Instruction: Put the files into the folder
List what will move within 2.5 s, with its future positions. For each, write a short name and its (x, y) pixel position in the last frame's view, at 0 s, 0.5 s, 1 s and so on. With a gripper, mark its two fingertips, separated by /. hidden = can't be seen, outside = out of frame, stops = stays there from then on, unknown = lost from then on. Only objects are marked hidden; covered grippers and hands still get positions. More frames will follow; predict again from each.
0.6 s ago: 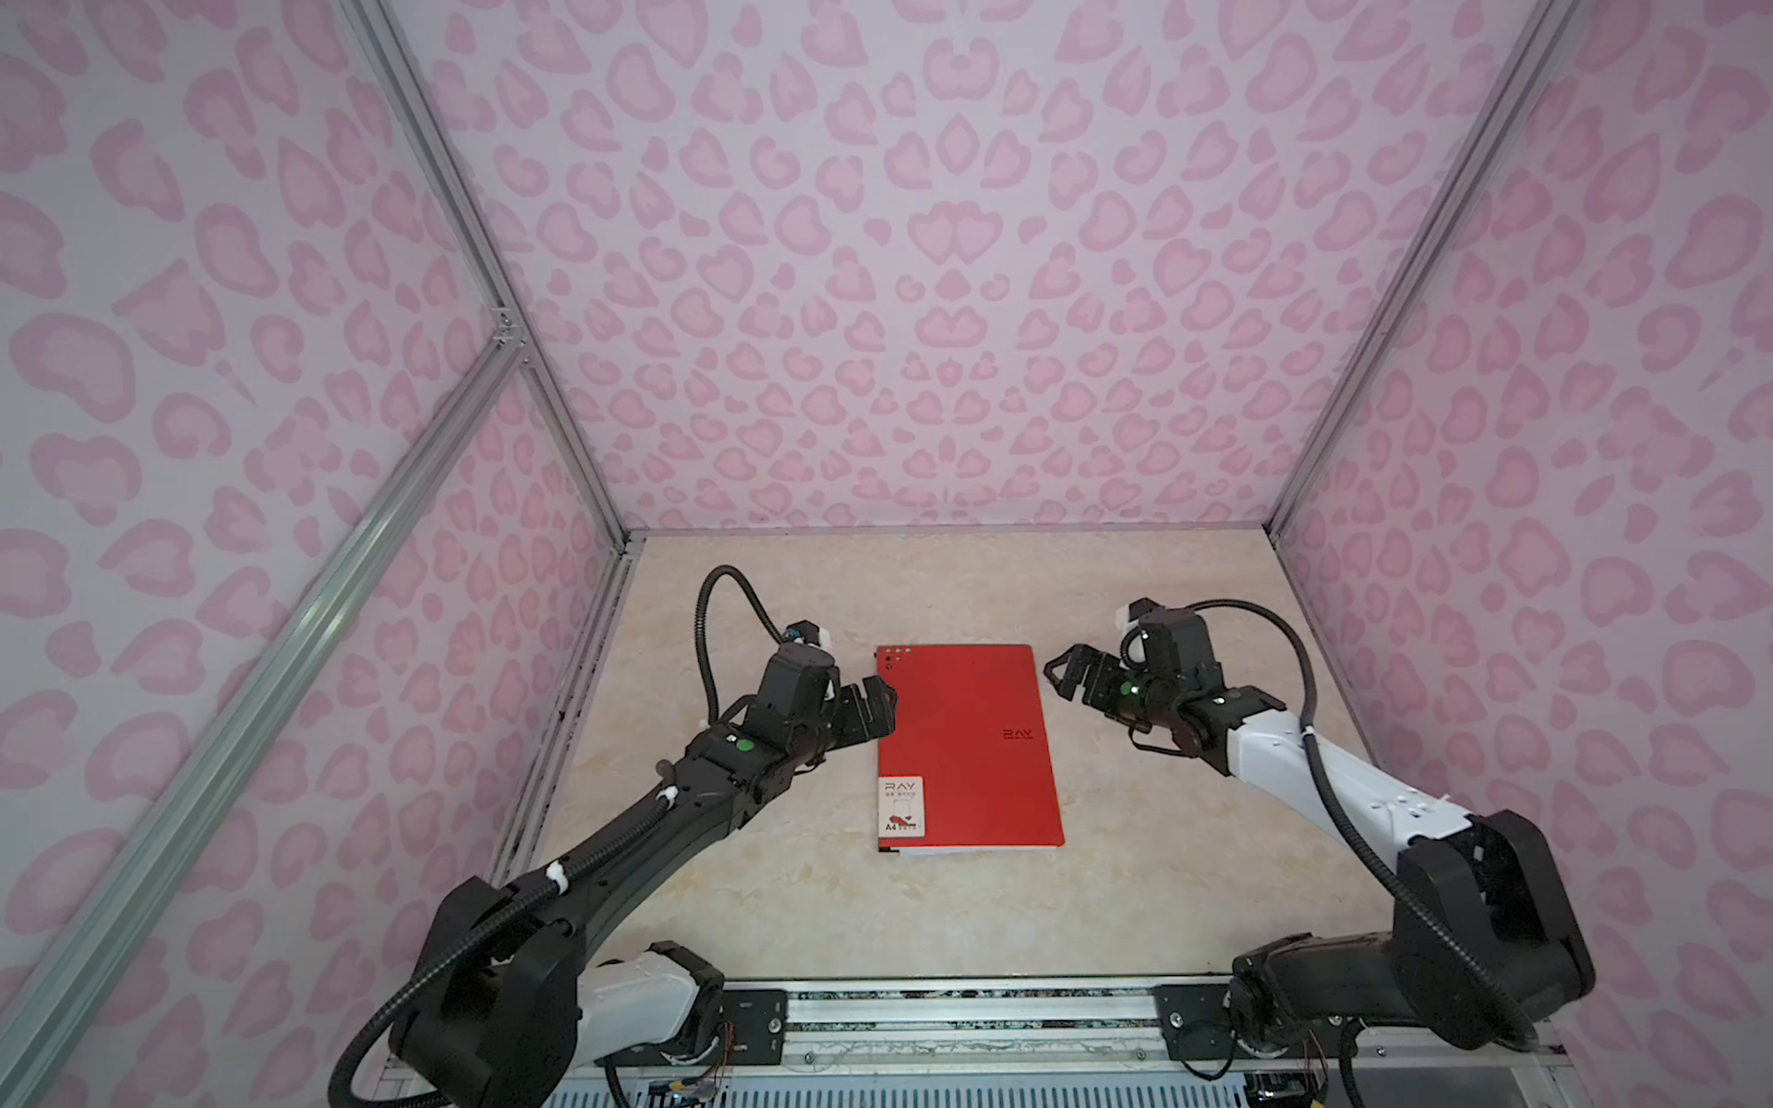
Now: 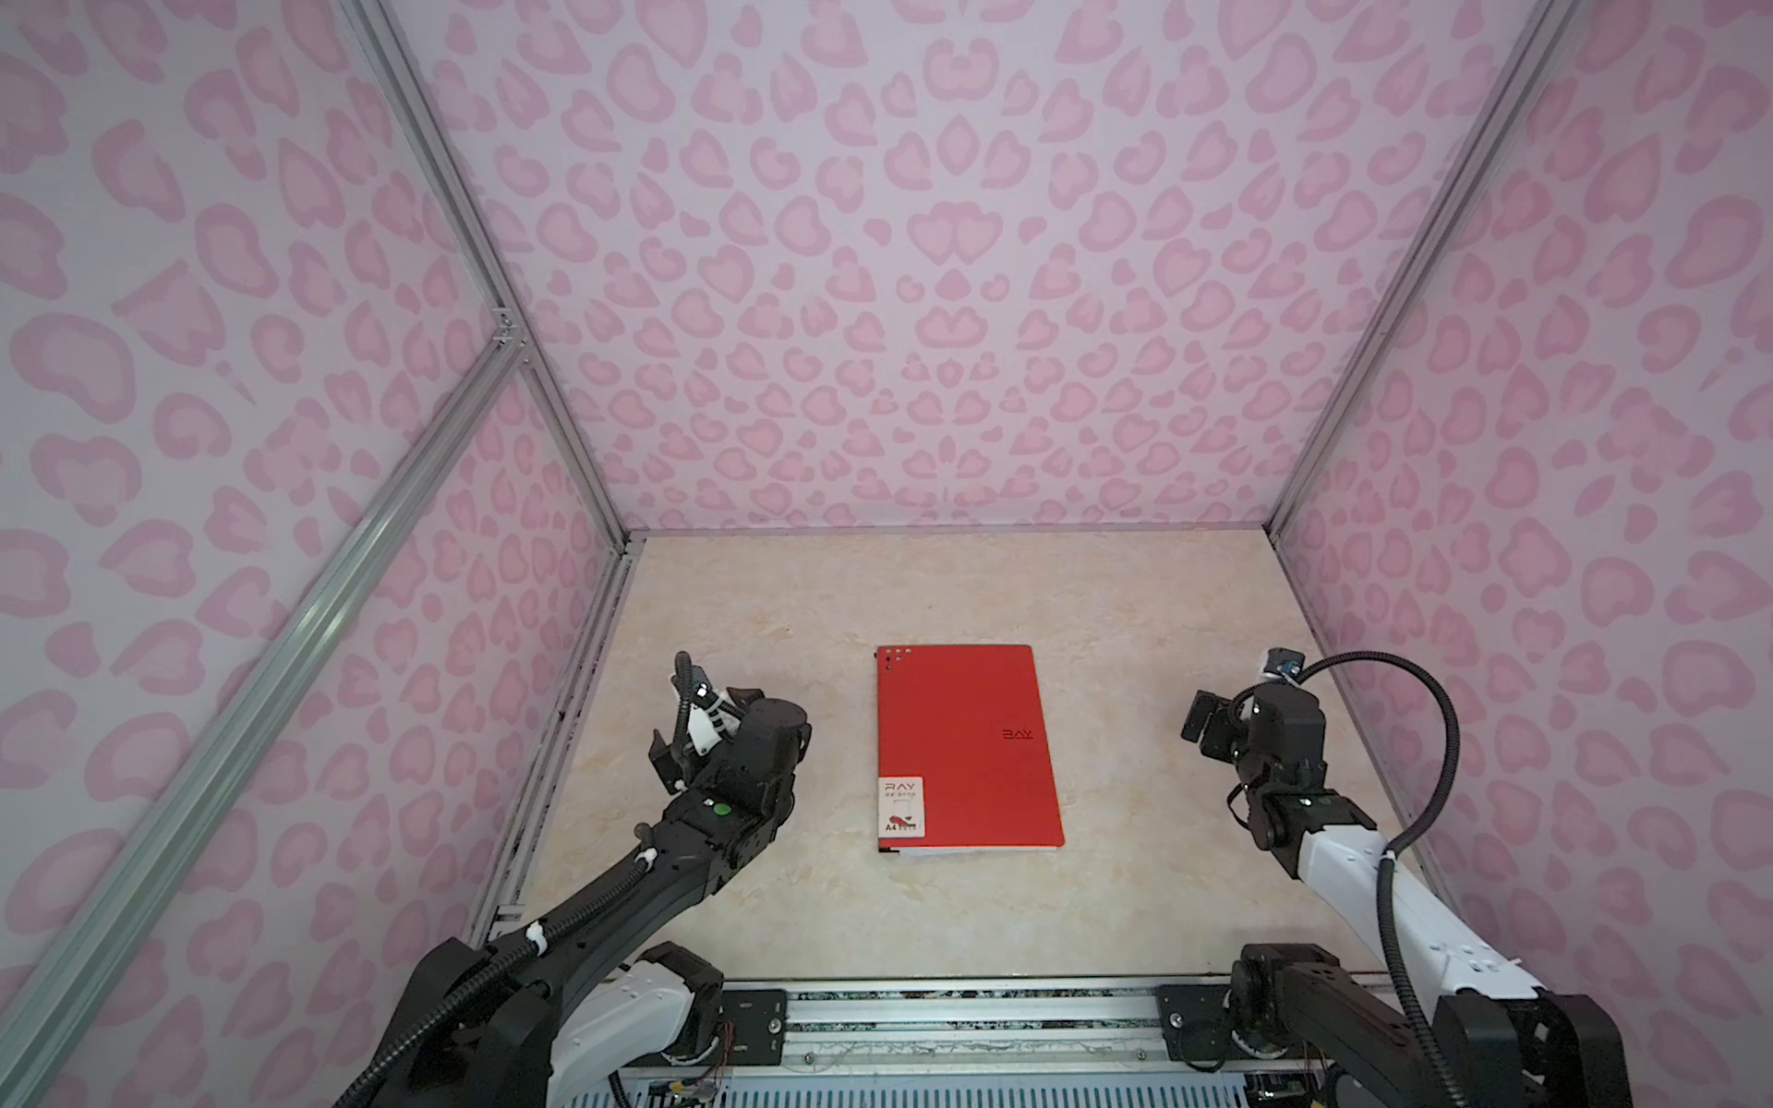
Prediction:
robot's left gripper: (661, 729)/(729, 690) (628, 723)/(696, 687) (647, 694)/(714, 674) (667, 684)/(734, 669) stops
robot's right gripper: (1199, 696)/(1273, 718) (1192, 683)/(1263, 700) (1163, 670)/(1230, 673) stops

